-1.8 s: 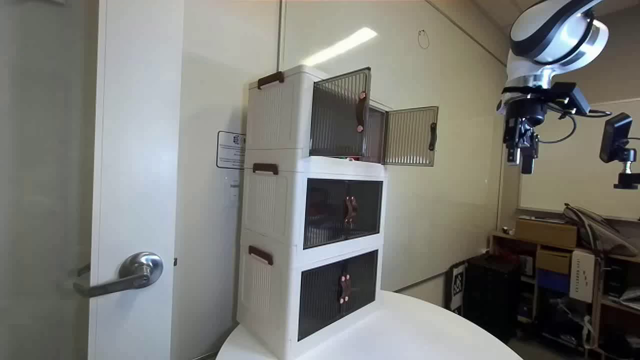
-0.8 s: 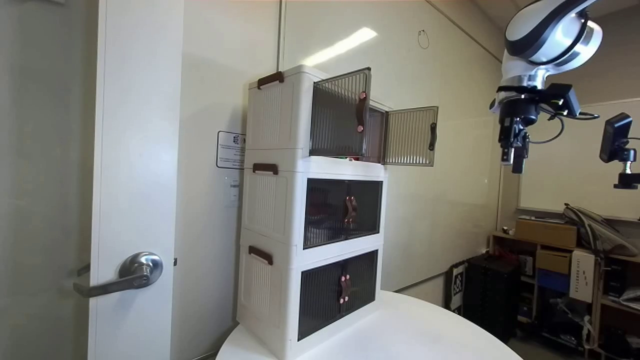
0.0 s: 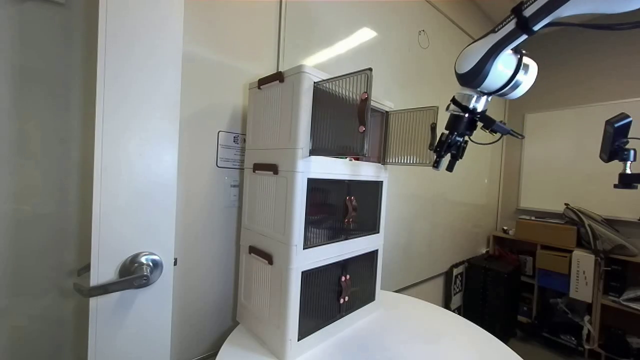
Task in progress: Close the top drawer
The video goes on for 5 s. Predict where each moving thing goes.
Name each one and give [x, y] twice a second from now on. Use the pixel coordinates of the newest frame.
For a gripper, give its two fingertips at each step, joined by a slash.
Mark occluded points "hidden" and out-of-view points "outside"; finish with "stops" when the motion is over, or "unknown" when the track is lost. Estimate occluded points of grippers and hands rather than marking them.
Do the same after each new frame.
smoky ribbed cabinet door with brown handle: [410, 136] [410, 136] [410, 136] [410, 136] [410, 136] [407, 135] [403, 134] [395, 133] [389, 132] stops
gripper: [448, 171]/[435, 170] [454, 146]/[440, 150] [466, 130]/[449, 134] [459, 127]/[442, 130] [449, 132]/[444, 133] [435, 133]/[435, 133] [420, 133]/[420, 133] [408, 137]/[408, 137] [395, 139]/[395, 139] [382, 133]/[382, 133] [379, 137]/[379, 137]

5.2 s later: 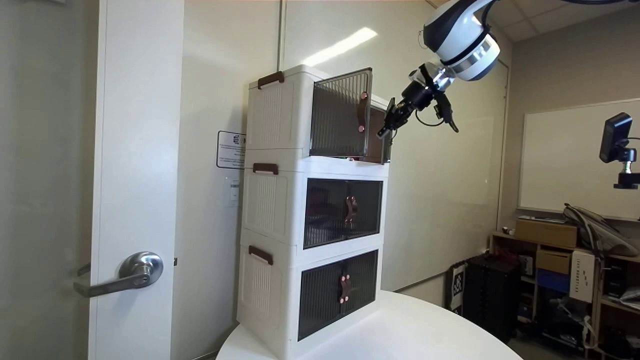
smoky ribbed cabinet door with brown handle: [388, 132] [388, 132] [388, 132] [387, 132] [380, 132] [378, 132] [378, 132] [378, 132] [376, 132] stops
gripper: [378, 137]/[378, 137] [406, 142]/[406, 142] [401, 127]/[401, 127] [391, 121]/[391, 121] [377, 121]/[377, 121] [364, 130]/[363, 130] [383, 144]/[383, 144] [382, 130]/[382, 130] [367, 128]/[367, 128] [357, 134]/[357, 134] [369, 144]/[368, 144]

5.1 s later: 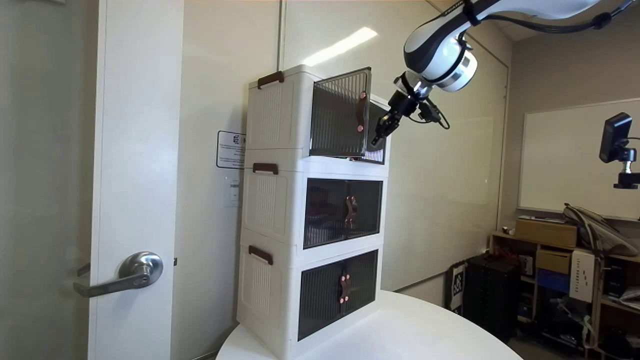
gripper: [373, 145]/[372, 145] [375, 137]/[375, 137] [362, 133]/[362, 133] [362, 134]/[362, 134] [393, 130]/[393, 130] [422, 126]/[422, 126] [445, 113]/[445, 113] [458, 87]/[458, 87] [448, 63]/[449, 62] [428, 65]/[442, 43] [392, 57]/[402, 26]

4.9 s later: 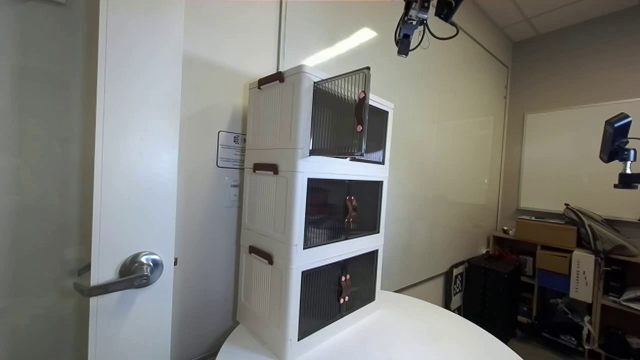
gripper: [402, 57]/[418, 24] [369, 69]/[363, 49] [360, 76]/[341, 67] [373, 87]/[350, 92] [388, 103]/[362, 111] [380, 105]/[351, 107] [359, 111]/[331, 107] [350, 127]/[324, 121] [352, 128]/[327, 122] [361, 153]/[335, 152] [413, 136]/[392, 143]

